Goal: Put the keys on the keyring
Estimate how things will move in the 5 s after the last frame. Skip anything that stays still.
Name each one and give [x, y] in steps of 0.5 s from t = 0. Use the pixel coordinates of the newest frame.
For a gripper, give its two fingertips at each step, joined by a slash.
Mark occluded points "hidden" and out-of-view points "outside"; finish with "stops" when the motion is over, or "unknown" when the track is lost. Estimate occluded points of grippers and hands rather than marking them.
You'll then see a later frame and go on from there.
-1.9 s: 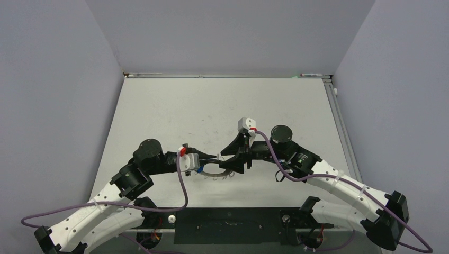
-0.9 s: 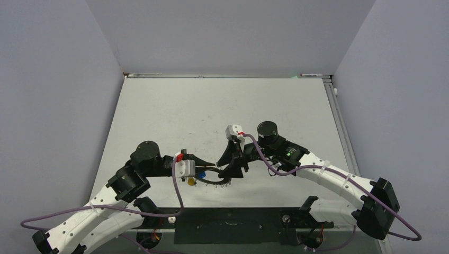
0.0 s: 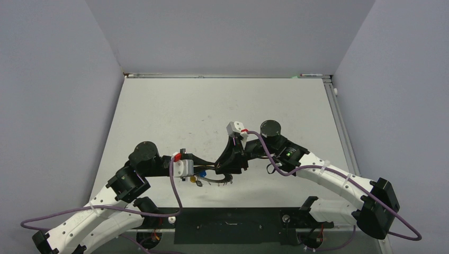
large metal keyring: [213, 175] [213, 175] [213, 173] [217, 170] [220, 171] [222, 172] [224, 172] [224, 173] [223, 166] stops
key with blue tag: [201, 174] [201, 174] [200, 173] [203, 172] [206, 173] [209, 174] [209, 173] [209, 172] [208, 168] [206, 170] [205, 171]
key with yellow tag: [195, 180] [196, 181] [196, 179] [200, 177] [204, 179] [209, 181] [211, 179] [210, 177] stops
robot's left gripper: [215, 164]/[215, 167] [215, 164]/[215, 166] [214, 163]/[214, 165] [214, 159]/[214, 161] [214, 154]/[216, 171] [219, 158]/[220, 166] [222, 160]/[222, 166] [223, 160]/[223, 162] [222, 154]/[223, 156] [217, 156]/[217, 158] [215, 156]/[216, 158]
robot's right gripper: [216, 171]/[215, 165] [217, 174]/[214, 160] [217, 174]/[214, 161] [218, 169]/[217, 163] [219, 167]/[218, 161] [220, 168]/[219, 162] [220, 169]/[220, 163] [220, 170]/[220, 164] [220, 176]/[219, 158] [227, 162]/[226, 147] [224, 155]/[223, 148]

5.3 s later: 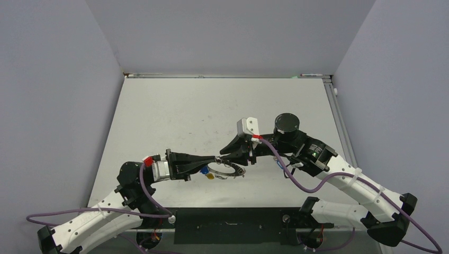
large metal keyring: [225, 168] [219, 170] [218, 172] [218, 171] [217, 169] [216, 171] [218, 171] [218, 170] [218, 167] [215, 159] [212, 154]
key with blue tag: [205, 171] [208, 166] [208, 164] [206, 161] [207, 157] [210, 158] [213, 159] [212, 157] [214, 152] [208, 144] [205, 142]
key with yellow tag: [211, 176] [208, 170] [210, 171] [209, 171] [214, 169] [214, 172] [218, 170] [217, 166] [218, 165] [213, 157] [208, 154]
robot's left gripper: [215, 156]/[215, 158] [215, 157]/[215, 159] [214, 156]/[215, 158] [213, 151]/[216, 165] [207, 150]/[211, 164] [213, 153]/[215, 159] [214, 154]/[216, 159] [215, 155]/[215, 159] [216, 153]/[216, 155] [211, 143]/[212, 144] [208, 141]/[209, 142]
robot's right gripper: [220, 159]/[220, 152] [218, 158]/[217, 151] [216, 157]/[216, 153] [216, 159]/[216, 156] [216, 157]/[216, 154] [217, 158]/[217, 155] [217, 159]/[216, 155] [217, 159]/[216, 156] [217, 158]/[217, 148] [222, 145]/[228, 128] [242, 127]/[264, 124]

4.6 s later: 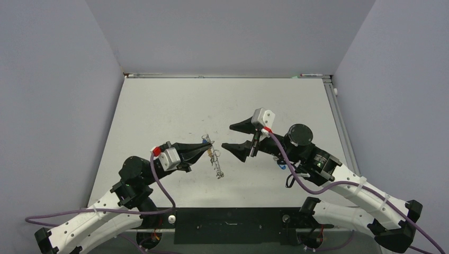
large metal keyring: [213, 156] [211, 154] [212, 155] [213, 156] [214, 158] [214, 157] [214, 157] [214, 157] [215, 161] [217, 165] [217, 166]
key with blue tag: [206, 142] [204, 142] [206, 143] [206, 143] [207, 143] [207, 143] [207, 142] [206, 142] [209, 147] [212, 151] [213, 152]
key with yellow tag: [210, 154] [208, 153] [208, 155] [209, 155] [212, 158] [211, 157] [211, 155] [211, 156] [213, 160] [215, 163] [216, 164]
key with blue label tag: [280, 163] [280, 163] [280, 163] [280, 164] [281, 164] [281, 165] [271, 155] [253, 153] [234, 159] [230, 159] [226, 161]
robot's left gripper: [211, 142]/[211, 144] [208, 141]/[209, 142] [207, 141]/[208, 142] [210, 144]/[211, 145] [210, 144]/[211, 146] [211, 144]/[212, 146] [212, 145]/[212, 146] [211, 144]/[212, 145] [211, 146]/[212, 147] [214, 152]/[215, 154] [216, 153]/[216, 155]
robot's right gripper: [222, 144]/[230, 126] [244, 128]/[265, 125] [271, 151]/[287, 154] [273, 153]/[283, 154] [276, 157]/[282, 159] [276, 159]/[280, 160] [277, 158]/[279, 158] [260, 144]/[262, 143] [235, 154]/[236, 153] [231, 156]/[232, 154] [226, 156]/[226, 154]

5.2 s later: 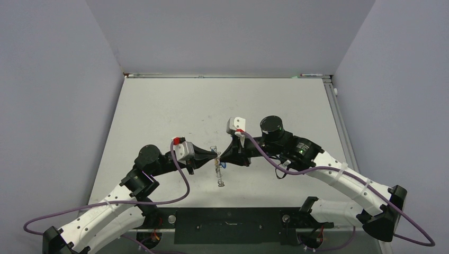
robot's right gripper: [220, 159]/[220, 157] [219, 156]/[220, 154] [218, 154]/[219, 152] [218, 155]/[218, 153] [218, 153]/[219, 151] [220, 151]/[221, 149] [221, 151]/[222, 149] [219, 155]/[225, 141] [228, 157]/[233, 139] [225, 158]/[227, 144] [216, 157]/[217, 153]

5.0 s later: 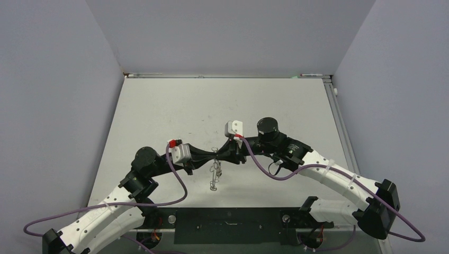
large metal keyring: [215, 169] [215, 167] [219, 165] [223, 162] [227, 162] [226, 162] [224, 165] [222, 165] [223, 164] [227, 161] [230, 154]
key with blue tag: hidden [219, 163] [222, 154] [226, 149] [232, 157] hidden hidden hidden [229, 164] [230, 161] [232, 151]
key with yellow tag: [218, 169] [216, 164] [221, 162] [226, 159] [230, 163] [231, 161] [233, 165] [233, 167] [236, 164] [244, 163] [251, 164]
key with blue label tag: [219, 164] [220, 163] [224, 158] [228, 154] [234, 160] [234, 159] [235, 163] [232, 165] [231, 164] [232, 159] [239, 149]
robot's left gripper: [216, 153]/[216, 155] [215, 151]/[216, 154] [209, 139]/[217, 160] [224, 144]/[230, 161] [226, 147]/[229, 157] [227, 152]/[228, 155] [227, 154]/[228, 159] [228, 157]/[228, 159] [227, 155]/[228, 157] [226, 146]/[227, 148] [226, 141]/[226, 142]
robot's right gripper: [217, 157]/[217, 153] [217, 157]/[217, 155] [222, 146]/[223, 144] [227, 149]/[228, 146] [229, 153]/[230, 151] [230, 157]/[231, 154] [230, 160]/[230, 157] [230, 162]/[230, 160] [229, 159]/[231, 144] [235, 149]/[239, 135] [234, 149]/[237, 139]

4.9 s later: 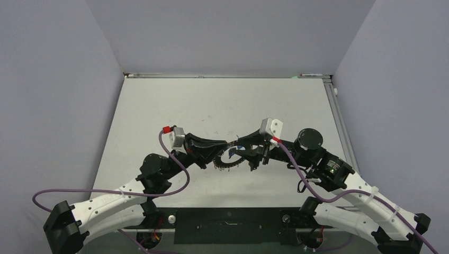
large metal keyring: [229, 154] [230, 154] [230, 154] [230, 154] [224, 153] [220, 154] [219, 155] [219, 156] [221, 156] stops
key with blue tag: [232, 152] [229, 150] [229, 151] [229, 151] [226, 150] [224, 150] [222, 145] [218, 146] hidden hidden hidden
key with yellow tag: [251, 165] [251, 162] [246, 160] [247, 161] [239, 159] [232, 162] [224, 158] [219, 159] [223, 160] [234, 163] [230, 159]
key with blue label tag: [240, 149] [232, 150] [231, 150] [231, 150] [228, 150] [227, 151] [228, 151] [225, 150] [226, 150] [230, 153] [230, 155]
robot's left gripper: [226, 141]/[227, 142] [225, 140]/[226, 141] [225, 140]/[225, 141] [225, 141]/[226, 142] [217, 133]/[224, 143] [211, 133]/[223, 150] [218, 145]/[225, 173] [218, 142]/[225, 166] [217, 138]/[225, 155] [222, 143]/[227, 154] [222, 146]/[226, 157]
robot's right gripper: [235, 150]/[238, 139] [232, 145]/[234, 137] [228, 144]/[230, 137] [226, 143]/[227, 140] [222, 143]/[223, 141] [222, 149]/[223, 147] [220, 143]/[221, 141] [219, 140]/[220, 138] [220, 143]/[221, 141] [222, 146]/[223, 144] [222, 149]/[224, 147]

